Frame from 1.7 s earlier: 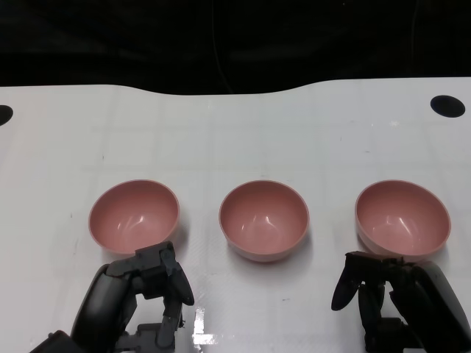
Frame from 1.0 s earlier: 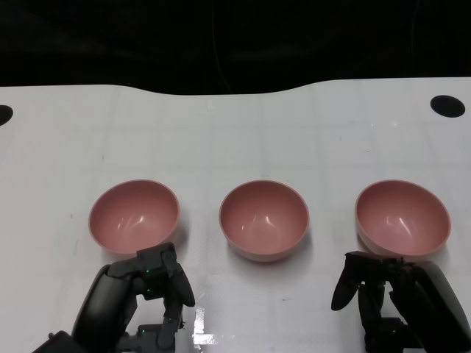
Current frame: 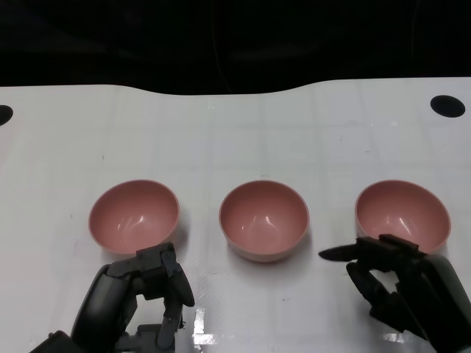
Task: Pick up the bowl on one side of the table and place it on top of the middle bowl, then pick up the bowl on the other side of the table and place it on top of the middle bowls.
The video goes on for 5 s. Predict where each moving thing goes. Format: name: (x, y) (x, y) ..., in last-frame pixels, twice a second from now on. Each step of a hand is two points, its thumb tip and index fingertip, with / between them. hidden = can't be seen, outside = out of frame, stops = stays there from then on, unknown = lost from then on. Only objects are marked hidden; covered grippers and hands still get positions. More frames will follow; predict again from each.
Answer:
pink bowl: (403, 221) (403, 221) (403, 221) (403, 221) (408, 223) (409, 215) (386, 193) (342, 184) (292, 195) (263, 203) (266, 204)
left robot hand: (174, 289)/(192, 306) (173, 289)/(192, 306) (173, 289)/(191, 306) (174, 289)/(193, 306) (175, 289)/(194, 306) (176, 288)/(194, 305) (177, 288)/(195, 304) (179, 288)/(197, 304) (181, 289)/(199, 304) (184, 289)/(202, 304) (186, 289)/(204, 304)
right robot hand: (348, 265)/(319, 254) (357, 267)/(344, 227) (366, 270)/(369, 199) (376, 273)/(378, 208) (383, 263)/(379, 225) (386, 243)/(379, 221) (376, 222)/(364, 203) (346, 210)/(327, 194) (302, 213)/(281, 202) (273, 221)/(251, 204) (266, 236)/(245, 198)

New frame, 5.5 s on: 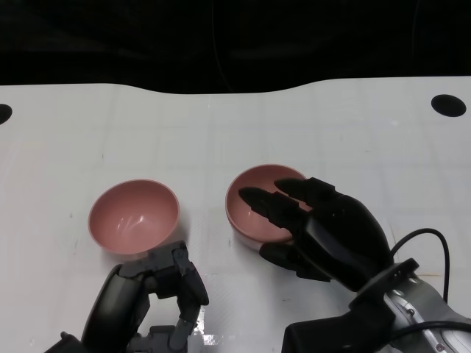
pink bowl: (135, 219) (135, 219) (135, 219) (135, 219) (135, 219) (135, 219) (134, 216) (137, 204) (145, 190) (154, 179) (182, 161)
left robot hand: (188, 289)/(206, 304) (191, 289)/(208, 293) (204, 288)/(218, 264) (208, 280)/(208, 207) (171, 275)/(174, 183) (147, 275)/(161, 201) (144, 266)/(157, 219) (152, 247)/(162, 210) (163, 235)/(169, 195) (171, 226)/(175, 186) (198, 210)/(199, 172)
right robot hand: (259, 251)/(238, 191) (295, 260)/(276, 202) (332, 279)/(311, 250) (356, 285)/(328, 291) (366, 278)/(338, 295) (368, 273)/(338, 295) stops

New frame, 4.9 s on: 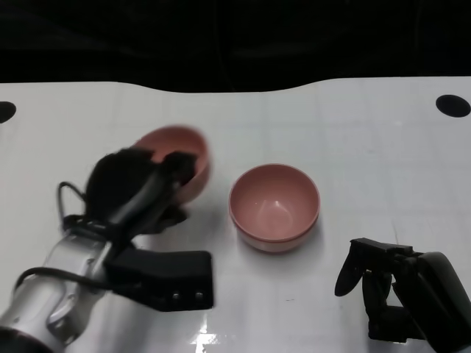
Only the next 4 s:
pink bowl: (169, 166) (235, 139) (247, 168) (260, 196) (263, 200) (264, 198) stops
left robot hand: (187, 215)/(188, 176) (243, 191)/(247, 156) (251, 218)/(260, 183) (259, 245)/(273, 209) (257, 247)/(273, 196) (253, 243)/(269, 173) (243, 244)/(260, 167) (209, 266)/(230, 232) (181, 283)/(206, 284)

